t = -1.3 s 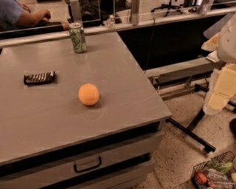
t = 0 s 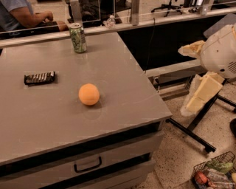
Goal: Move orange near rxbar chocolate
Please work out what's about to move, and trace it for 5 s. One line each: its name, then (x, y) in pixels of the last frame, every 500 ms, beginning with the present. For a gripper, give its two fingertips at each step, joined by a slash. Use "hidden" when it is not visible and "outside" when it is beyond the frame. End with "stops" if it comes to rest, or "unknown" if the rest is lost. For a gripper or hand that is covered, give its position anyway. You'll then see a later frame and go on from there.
orange: (89, 94) (89, 94) (89, 94) (89, 94) (89, 94) (89, 94) (89, 94) (89, 94) (89, 94) (89, 93) (88, 89)
robot gripper: (183, 113)/(179, 51) (156, 108)/(156, 48) (146, 106)/(147, 47) (139, 106)/(140, 47) (121, 104)/(121, 49) (111, 106)/(111, 54) (102, 108)/(102, 59) (97, 112)/(98, 65) (91, 112)/(92, 71) (86, 108)/(86, 75) (83, 99)/(82, 79)

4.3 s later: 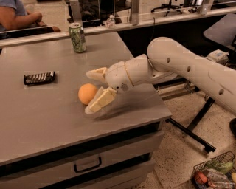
orange: (89, 94) (89, 91) (88, 77) (86, 64) (79, 64) (72, 63) (66, 65) (62, 68) (60, 72) (61, 73) (63, 74)
robot gripper: (87, 111)/(87, 74) (84, 102)/(84, 78) (82, 85)/(83, 66) (78, 72)/(81, 54) (72, 71)/(74, 54) (65, 69)/(68, 54) (59, 71)/(62, 56) (55, 74)/(58, 59) (53, 77)/(55, 62) (54, 83)/(57, 60) (62, 86)/(68, 55)

